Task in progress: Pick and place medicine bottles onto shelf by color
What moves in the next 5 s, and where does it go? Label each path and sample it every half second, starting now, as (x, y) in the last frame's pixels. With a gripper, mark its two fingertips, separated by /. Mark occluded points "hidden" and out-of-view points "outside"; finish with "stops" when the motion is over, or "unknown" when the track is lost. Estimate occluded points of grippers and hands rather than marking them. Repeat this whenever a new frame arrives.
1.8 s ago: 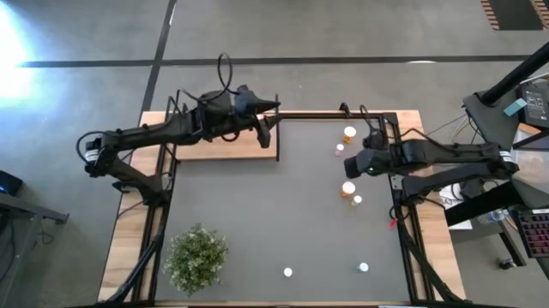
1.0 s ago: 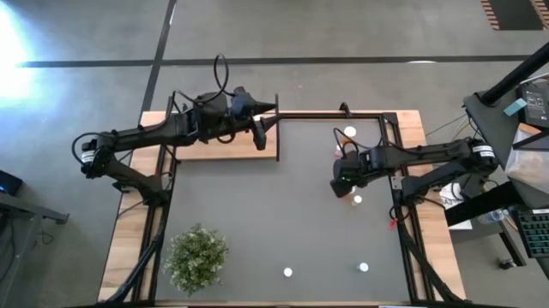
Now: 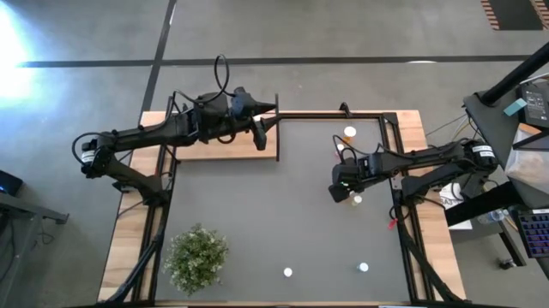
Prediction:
orange medicine bottle with white cap: (347, 190) (347, 190) (347, 190) hidden hidden hidden hidden hidden hidden (258, 175) (258, 175)
robot's left gripper: (277, 106)/(282, 115) (277, 106)/(282, 115) (277, 106)/(282, 115) (274, 104)/(279, 113) (263, 108)/(268, 117) stops
robot's right gripper: (337, 193)/(349, 187) (339, 191)/(348, 186) (335, 190)/(344, 185) (316, 188)/(323, 180) (294, 185)/(301, 177) (281, 182)/(287, 175) (269, 183)/(275, 175) (257, 181)/(262, 173) (255, 177)/(260, 169) (253, 177)/(260, 165) (266, 170)/(272, 157)

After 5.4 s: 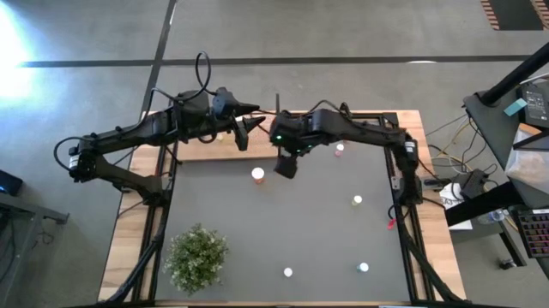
robot's right gripper: (283, 160)/(289, 146) (324, 156)/(333, 145) (336, 154)/(347, 146) (329, 148)/(340, 142) (328, 148)/(339, 144) (330, 147)/(339, 144) (332, 146)/(337, 145) (320, 156)/(326, 153) (300, 164)/(305, 161) (287, 169)/(291, 164) (279, 173)/(283, 168)

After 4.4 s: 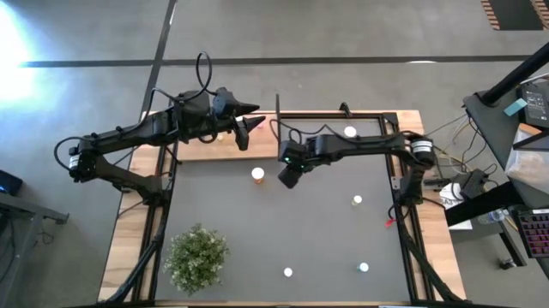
robot's right gripper: (290, 169)/(294, 164) (280, 172)/(284, 168) (274, 176)/(278, 171) (272, 176)/(275, 171) (271, 176)/(276, 170) (280, 173)/(286, 164) (319, 153)/(326, 143) (337, 143)/(348, 138) (340, 132)/(351, 128) stops

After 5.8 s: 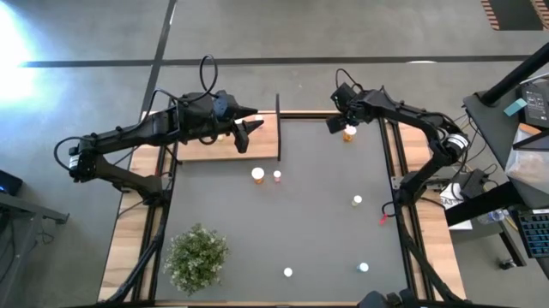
robot's left gripper: (258, 111)/(263, 120) (258, 111)/(263, 120) (258, 111)/(263, 120) (258, 112)/(263, 121) (258, 112)/(263, 121) (258, 112)/(263, 121) (258, 112)/(263, 121) (258, 112)/(263, 121) (258, 112)/(263, 120) (253, 121)/(259, 130) (248, 125)/(252, 133)
robot's right gripper: (339, 121)/(350, 117) (336, 122)/(346, 118) (333, 126)/(346, 120) (334, 123)/(350, 117) (337, 129)/(353, 123) (336, 133)/(350, 126) (338, 133)/(347, 129) (329, 144)/(338, 140) (307, 180)/(315, 173) (290, 187)/(299, 182) (275, 194)/(285, 188)

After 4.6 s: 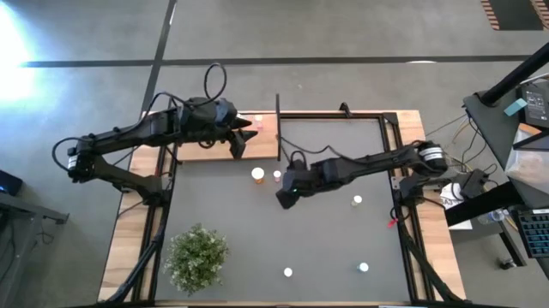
robot's left gripper: (252, 124)/(257, 132) (247, 125)/(252, 133) (247, 135)/(250, 144) (247, 137)/(251, 145) (247, 139)/(251, 148) (247, 139)/(251, 148) (247, 139)/(251, 148) (247, 140)/(251, 148) (247, 141)/(251, 149) (249, 153)/(253, 160) (254, 171)/(256, 179)
robot's right gripper: (286, 190)/(295, 185) (273, 195)/(282, 188) (263, 196)/(271, 188) (262, 195)/(269, 187) (262, 194)/(270, 186) (261, 193)/(270, 184) (259, 194)/(271, 181) (280, 206)/(291, 190) (284, 238)/(295, 220) (291, 265)/(299, 245) (287, 284)/(289, 261)

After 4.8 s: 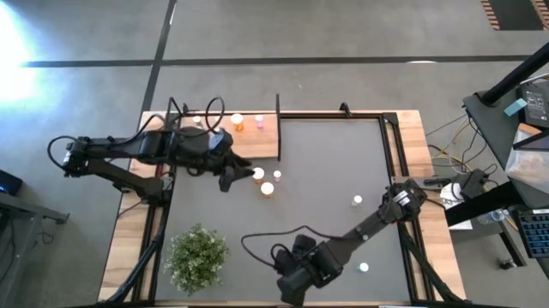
robot's left gripper: (252, 165)/(255, 172) (255, 174)/(257, 182) (256, 173)/(257, 181) (256, 172)/(257, 180) (256, 172)/(257, 180) (256, 171)/(257, 181) (235, 153)/(235, 165) (235, 144)/(236, 156) (238, 142)/(240, 154) stops
robot's right gripper: (286, 283)/(291, 261) (289, 284)/(289, 262) (285, 288)/(285, 266) (286, 282)/(286, 270) (287, 276)/(287, 268) (281, 238)/(281, 231) (277, 200)/(279, 193) (274, 191)/(277, 185) (276, 190)/(279, 184) (278, 192)/(282, 183) (279, 188)/(284, 176)

